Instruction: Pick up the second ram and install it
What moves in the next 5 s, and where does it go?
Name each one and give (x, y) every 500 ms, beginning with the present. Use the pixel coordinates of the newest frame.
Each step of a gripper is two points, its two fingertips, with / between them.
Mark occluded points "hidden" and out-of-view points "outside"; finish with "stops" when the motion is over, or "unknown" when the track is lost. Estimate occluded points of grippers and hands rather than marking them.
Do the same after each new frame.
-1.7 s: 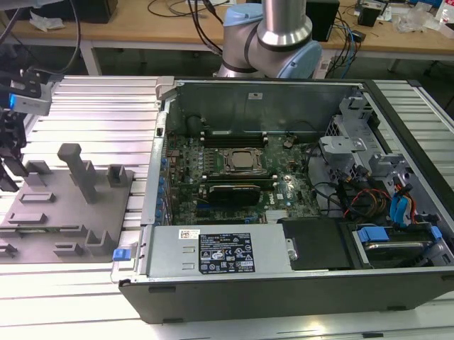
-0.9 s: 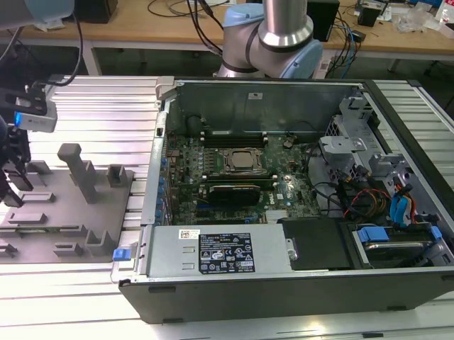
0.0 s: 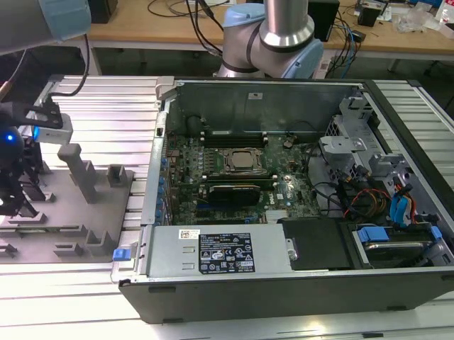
gripper: (32, 204)/(25, 218) (34, 211)/(27, 225) (40, 218)/(33, 232) (39, 223)/(32, 237) (39, 227)/(33, 240) (40, 227)/(34, 241) (39, 230)/(36, 239) (38, 233)/(37, 235) (39, 233)/(38, 235) (39, 233)/(38, 235) (34, 228)/(33, 230)

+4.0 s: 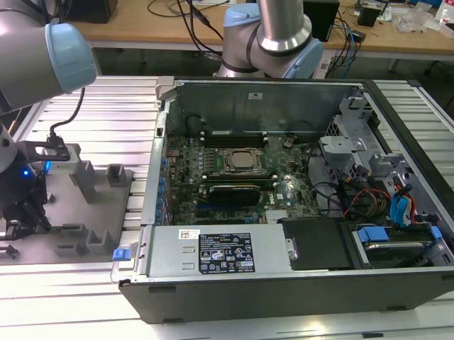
green RAM stick: (40, 229) (38, 227) (36, 224) (34, 221) (33, 219) (31, 216) (29, 214) (28, 212) (26, 210) (23, 207) (21, 205)
gripper: (39, 233)/(38, 235) (39, 233)/(38, 235) (34, 228)/(33, 230) (31, 225)/(30, 227) (28, 222)/(28, 224) (26, 220)/(26, 222) (25, 219)/(24, 220) (22, 216)/(21, 217) (20, 213)/(19, 215) (17, 211)/(17, 212) (15, 208)/(14, 210)

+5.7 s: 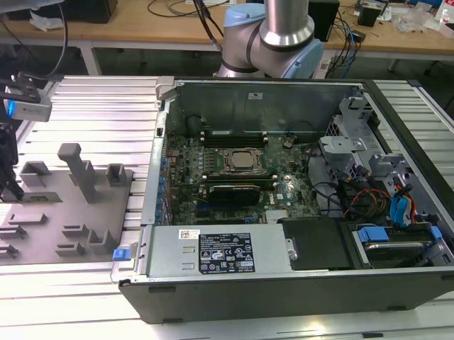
green RAM stick: (15, 198) (12, 194) (9, 190) (7, 187) (4, 183) (2, 179) (1, 174) (0, 166) (0, 155) (0, 148) (0, 142)
gripper: (9, 202)/(8, 204) (5, 197)/(4, 199) (3, 194)/(2, 196) outside outside outside outside outside outside outside outside

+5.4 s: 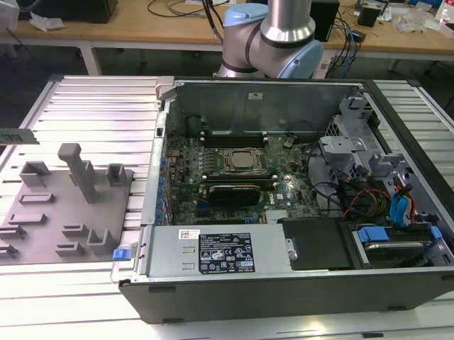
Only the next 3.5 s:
green RAM stick: (0, 137) (0, 128) (0, 121) (0, 115) (0, 110) (0, 110) (7, 110) (15, 109)
gripper: outside outside outside outside outside outside (6, 112)/(5, 114) (22, 112)/(21, 113)

